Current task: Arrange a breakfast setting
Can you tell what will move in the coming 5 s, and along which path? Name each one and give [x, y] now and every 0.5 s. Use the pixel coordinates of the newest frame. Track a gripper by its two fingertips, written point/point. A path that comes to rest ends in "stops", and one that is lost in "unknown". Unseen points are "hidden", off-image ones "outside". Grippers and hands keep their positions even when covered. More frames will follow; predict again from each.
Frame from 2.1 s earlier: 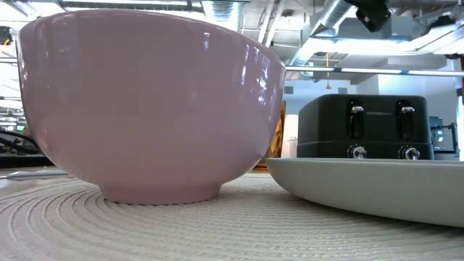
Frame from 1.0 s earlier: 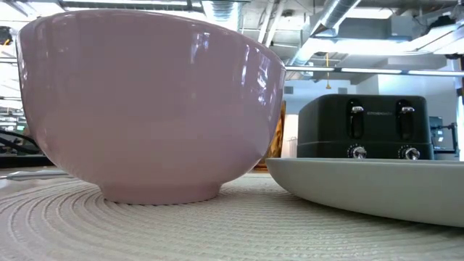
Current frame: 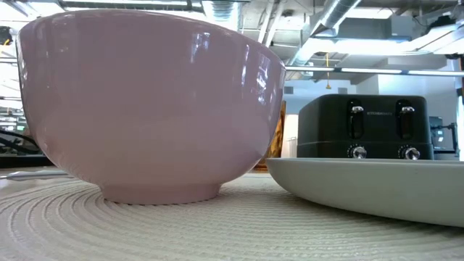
red apple: hidden hidden hidden hidden hidden hidden hidden [422, 52] [427, 84] [429, 110] [417, 109]
robot's left gripper: outside outside outside outside outside outside outside outside outside outside [153, 3]/[157, 3]
robot's right gripper: outside outside outside outside outside outside outside [420, 54]/[409, 78] [439, 87]/[410, 111] [436, 87]/[407, 116] [421, 85]/[393, 116]

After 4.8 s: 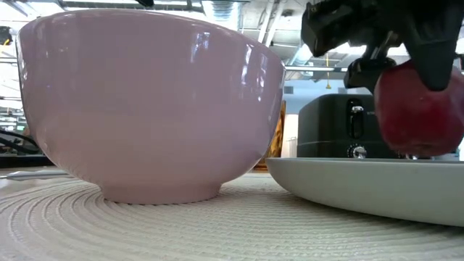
red apple: [421, 109] [411, 110] [432, 135] [433, 136] [435, 136] [431, 133] [425, 136] [435, 136] stops
robot's left gripper: outside/[158, 0] [153, 3]/[157, 3] [153, 3]/[156, 4] [153, 2]/[156, 3] [153, 2]/[156, 3] [153, 2]/[156, 3] [153, 6]/[157, 7] [151, 12]/[154, 13] [149, 15]/[151, 15] [146, 17]/[146, 18] [155, 12]/[157, 11]
robot's right gripper: [429, 86]/[399, 117] [415, 88]/[395, 117] [441, 119]/[416, 138] [446, 116]/[412, 140] [455, 89]/[421, 120] outside/[366, 40] [328, 36]/[325, 67] [318, 31]/[330, 49] [305, 46]/[324, 56] [303, 72]/[322, 75] [314, 77]/[333, 81]

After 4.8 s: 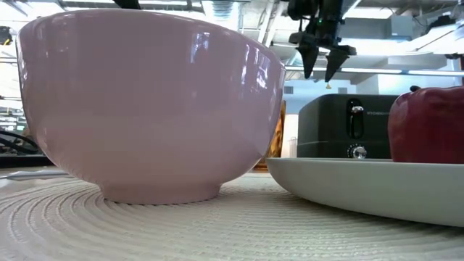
robot's left gripper: [150, 15]/[149, 16] [162, 8]/[167, 4] [165, 5]/[172, 0] [166, 5]/[173, 3] [166, 14]/[172, 15] [165, 20]/[170, 22] stops
robot's right gripper: [307, 76]/[327, 80] [311, 78]/[328, 82] [311, 91]/[327, 93] [302, 105]/[319, 106] [308, 95]/[324, 97] [311, 97]/[321, 98] [310, 101]/[318, 102] [312, 113]/[320, 114] [314, 117]/[320, 117] [317, 118]/[320, 118] [320, 97]/[322, 97]

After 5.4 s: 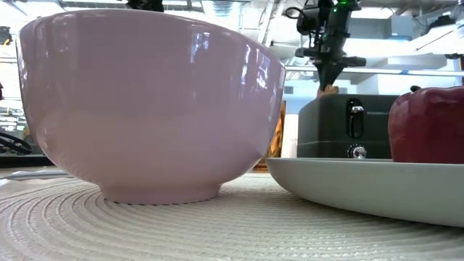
slice of brown bread: [326, 101] [329, 82] [332, 55] [336, 33] [340, 11] [354, 13] [374, 21] [381, 46] [379, 91] [373, 114] [376, 140]
robot's left gripper: [165, 21]/[170, 23] [165, 21]/[170, 23] [164, 24]/[170, 26] [163, 25]/[169, 27] [171, 27]/[177, 28] [175, 30]/[180, 31] stops
robot's right gripper: [322, 89]/[324, 89] [326, 76]/[328, 76] [331, 44]/[333, 46] outside/[336, 3] outside outside/[334, 3] [343, 4]/[343, 11] [337, 32]/[337, 39] [333, 61]/[333, 68] [323, 65]/[323, 78] [321, 70]/[322, 87]

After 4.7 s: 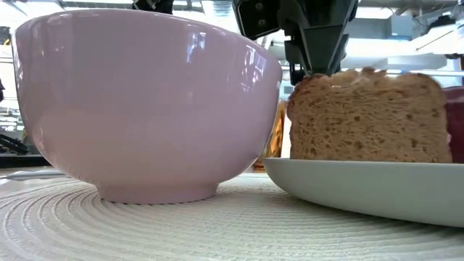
slice of brown bread: [370, 125] [381, 150] [381, 150] [381, 150] [381, 150] [381, 150] [381, 150] [381, 150] [381, 150] [381, 150] hidden
robot's right gripper: [322, 64]/[321, 81] [330, 68]/[330, 86] outside [380, 59]/[379, 88] [388, 91]/[387, 113] [386, 98]/[386, 117] outside [378, 25]/[407, 41] [390, 57]/[423, 67] [457, 101]/outside [430, 168]/[463, 174]

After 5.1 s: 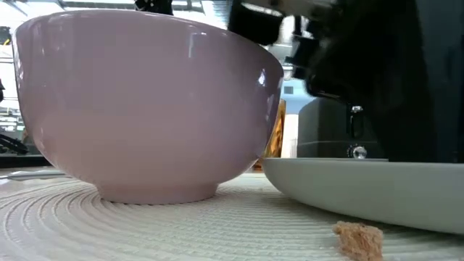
robot's left gripper: [181, 32]/[184, 31] [181, 32]/[184, 31] [183, 31]/[184, 29] [186, 27]/[188, 24] [189, 24]/[190, 21] [193, 11]/[196, 7] [193, 13]/[196, 8] [194, 12]/[197, 6] stops
robot's right gripper: [403, 182]/[433, 187] [339, 98]/[366, 109] outside outside outside outside outside outside outside [380, 12]/[376, 19] [383, 43]/[380, 46]

